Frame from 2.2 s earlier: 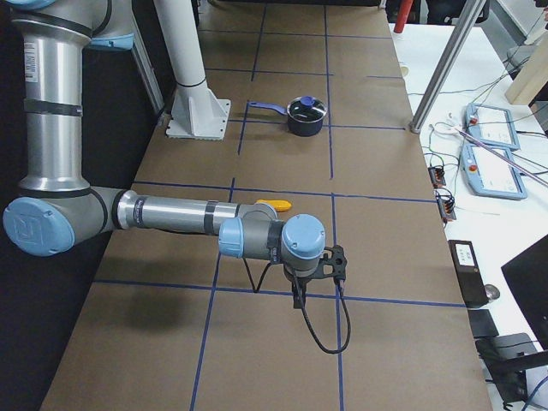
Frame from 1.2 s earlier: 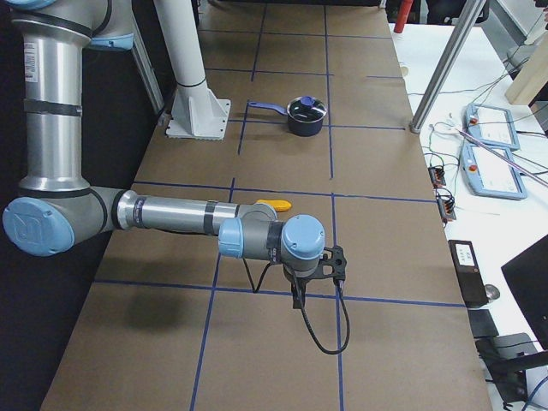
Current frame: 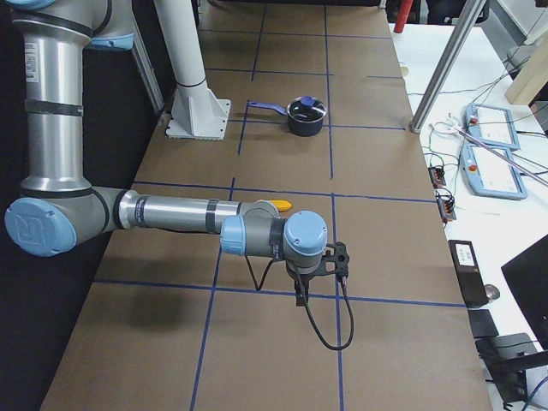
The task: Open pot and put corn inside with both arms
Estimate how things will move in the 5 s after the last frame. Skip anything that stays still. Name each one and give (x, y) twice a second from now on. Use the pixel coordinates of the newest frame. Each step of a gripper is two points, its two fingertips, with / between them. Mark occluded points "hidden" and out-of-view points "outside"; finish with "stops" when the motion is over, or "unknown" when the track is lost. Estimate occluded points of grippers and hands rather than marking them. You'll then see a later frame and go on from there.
robot's left gripper: outside outside (302, 4)/(301, 10) (300, 20)/(299, 28) (301, 36)/(301, 45) (305, 62)/(306, 73) (309, 82)/(311, 93) (308, 90)/(310, 102) (307, 95)/(309, 107) (308, 98)/(309, 109) (308, 99)/(309, 110)
robot's right gripper: (300, 265)/(301, 297) (301, 264)/(302, 296) (304, 261)/(306, 293) (306, 259)/(308, 291) (305, 260)/(307, 292) (306, 259)/(308, 291) stops

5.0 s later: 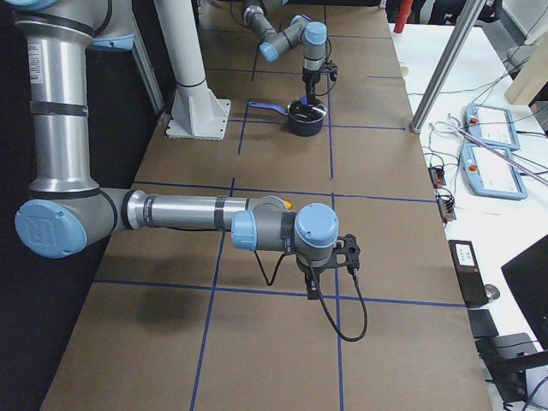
glass lid with blue knob: (307, 108) (306, 100) (305, 92) (308, 79) (308, 72) (308, 66) (306, 77) (303, 87) stops
robot's left gripper: (308, 99)/(309, 110) (307, 96)/(308, 104) (305, 86)/(307, 94) (309, 71)/(309, 79) (312, 59)/(312, 67) (309, 59)/(308, 67) (306, 69)/(305, 76) (304, 80)/(304, 86) stops
robot's right gripper: (309, 259)/(311, 290) (310, 258)/(312, 290) (311, 256)/(313, 287) (314, 233)/(314, 262) (314, 210)/(312, 237) (313, 194)/(310, 218) (305, 185)/(302, 207) (299, 184)/(296, 205) (291, 188)/(289, 208) (285, 190)/(284, 209) (283, 190)/(281, 210)

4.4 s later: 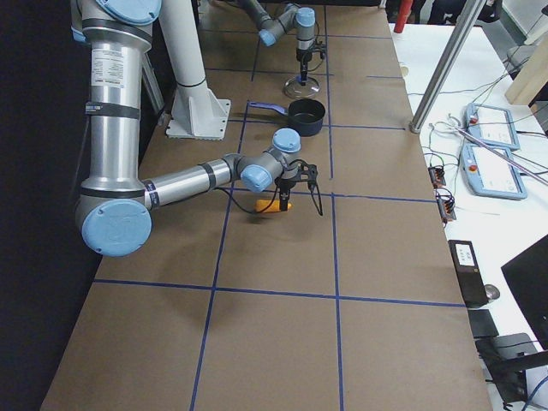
yellow corn cob: (273, 205) (273, 205) (273, 205) (274, 205) (275, 204) (285, 192) (300, 155) (306, 132) (305, 122) (304, 113) (304, 111)
robot's left gripper: (303, 79)/(303, 86) (302, 79)/(302, 86) (303, 74)/(303, 83) (300, 65)/(300, 75) (300, 63)/(301, 73) (304, 57)/(303, 67) (311, 45)/(309, 55) (316, 35)/(313, 45) (320, 27)/(316, 36) (322, 21)/(317, 30) (322, 11)/(318, 19)
robot's right gripper: (286, 190)/(284, 210) (283, 190)/(281, 210) (277, 192)/(276, 211) (271, 197)/(270, 215) (271, 201)/(271, 209) (280, 191)/(279, 200) (299, 155)/(299, 162) (303, 114)/(303, 121) (306, 100)/(305, 105) (303, 104)/(301, 110) (304, 97)/(301, 109)

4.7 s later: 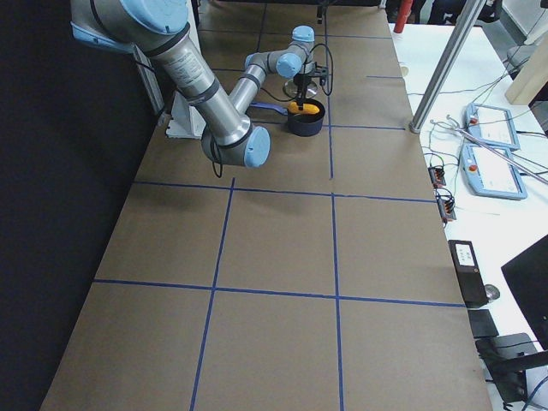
robot's left gripper: (323, 16)/(319, 25) (321, 9)/(317, 16) (317, 1)/(315, 8) outside outside outside stops
robot's right gripper: (303, 103)/(301, 110) (307, 94)/(303, 108) (319, 98)/(315, 114) (329, 126)/(330, 145) (338, 159)/(343, 181) (340, 210)/(347, 237) (320, 257)/(326, 288) (299, 278)/(299, 310) (306, 273)/(305, 305) stops

